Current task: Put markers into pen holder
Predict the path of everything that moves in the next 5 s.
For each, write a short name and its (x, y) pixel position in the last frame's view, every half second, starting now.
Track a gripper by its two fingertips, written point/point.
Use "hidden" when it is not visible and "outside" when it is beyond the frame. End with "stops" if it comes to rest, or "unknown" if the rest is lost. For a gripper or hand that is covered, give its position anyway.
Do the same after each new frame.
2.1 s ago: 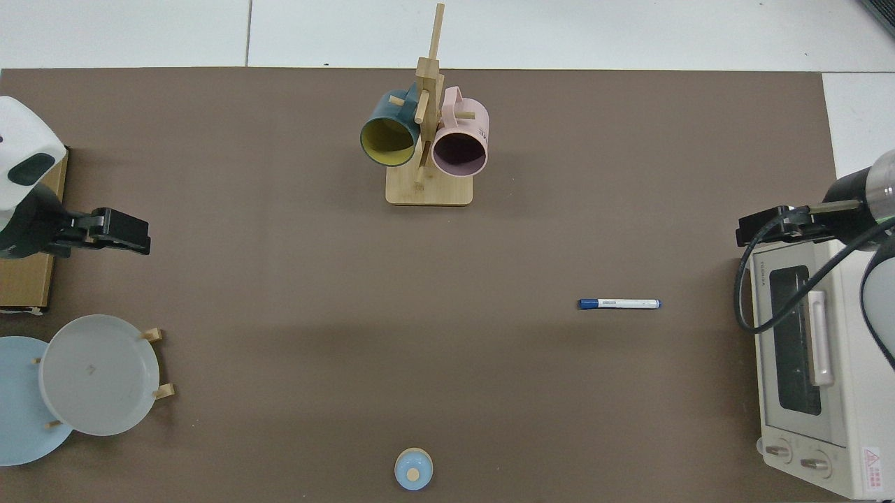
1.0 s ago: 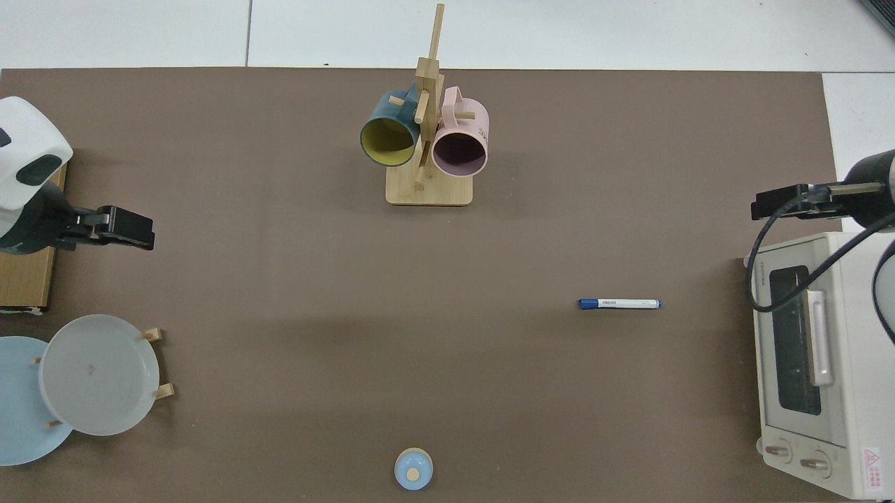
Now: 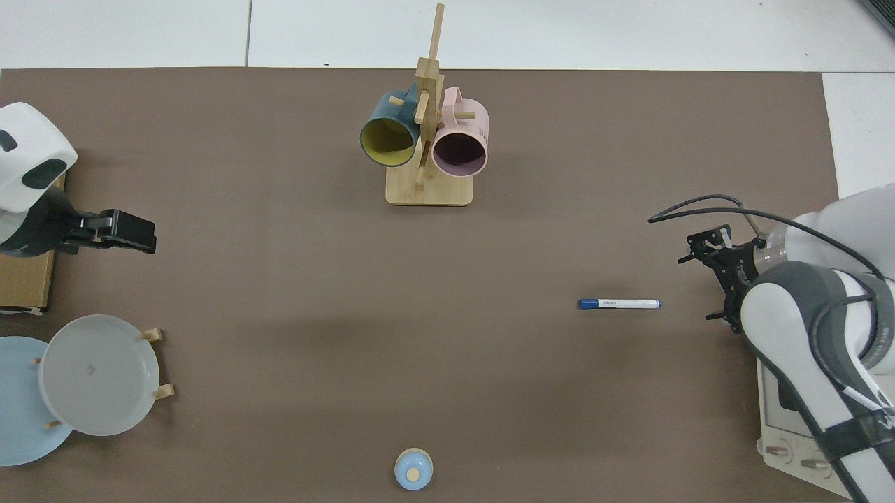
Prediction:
white marker with blue cap: (620, 303) (620, 303) (620, 303) (620, 302) (617, 299) (599, 296) (474, 306) (388, 297) (349, 284) (338, 297) (343, 305)
robot's left gripper: (150, 246)/(77, 248) (150, 247)/(77, 249) (151, 247)/(78, 249) (151, 247)/(78, 249) (152, 247)/(80, 246) (155, 243)/(81, 240) (168, 258)/(102, 227) (222, 294)/(169, 246) (252, 320)/(210, 252) (261, 295)/(253, 215) (277, 327)/(282, 251)
robot's right gripper: (693, 319)/(676, 267) (668, 321)/(657, 271) (644, 323)/(632, 276) (644, 316)/(635, 280) (638, 304)/(636, 295) (589, 299)/(587, 289) (492, 312)/(489, 301) (403, 306)/(404, 293) (385, 295)/(388, 282) (372, 313)/(373, 301) (378, 313)/(379, 301)

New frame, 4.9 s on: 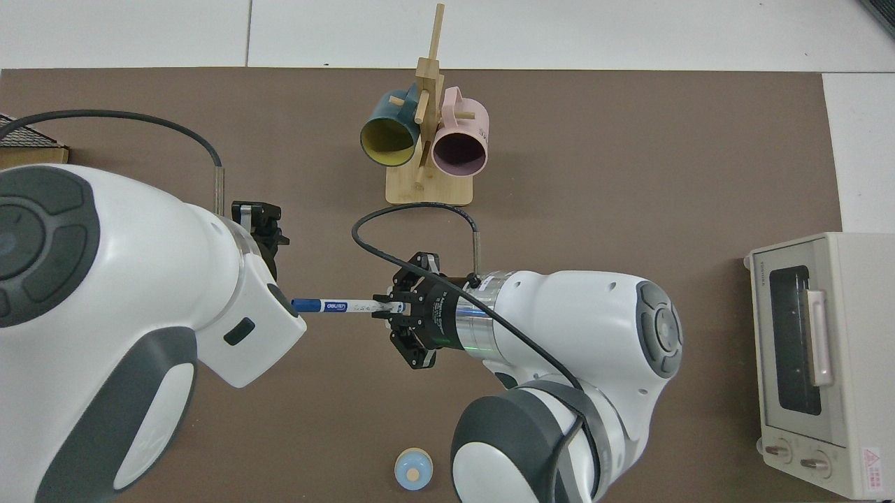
white marker with blue cap: (343, 306) (347, 301) (350, 309) (350, 313) (346, 312) (317, 304) (227, 287) (62, 273) hidden hidden hidden
robot's left gripper: (276, 324)/(282, 247) (309, 362)/(309, 289) (311, 322)/(311, 306) (312, 319)/(311, 306) (305, 320)/(305, 306) (262, 313)/(260, 299) (95, 290)/(91, 277) outside outside stops
robot's right gripper: (378, 313)/(378, 301) (375, 311)/(376, 299) (378, 322)/(379, 310) (379, 321)/(380, 309) (378, 319)/(380, 303) (393, 338)/(398, 270) (514, 331)/(479, 280) (644, 287)/(585, 268) (737, 242)/(670, 241) (788, 252)/(713, 251) (812, 256)/(736, 252)

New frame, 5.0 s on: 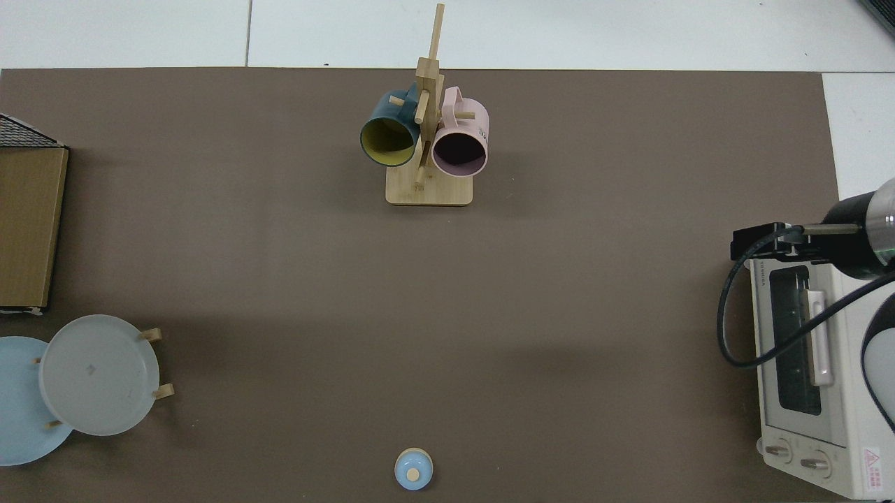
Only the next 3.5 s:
robot's left gripper: outside outside (8, 259)/outside (152, 236)/(102, 187) (172, 228)/(109, 200) (118, 245)/(44, 229) (136, 257)/(64, 242) (133, 257)/(62, 242)
robot's right gripper: (813, 256)/(736, 252) (820, 253)/(744, 252) (832, 247)/(755, 253) (840, 254)/(763, 257) (829, 273)/(756, 274) (845, 280)/(772, 278) stops

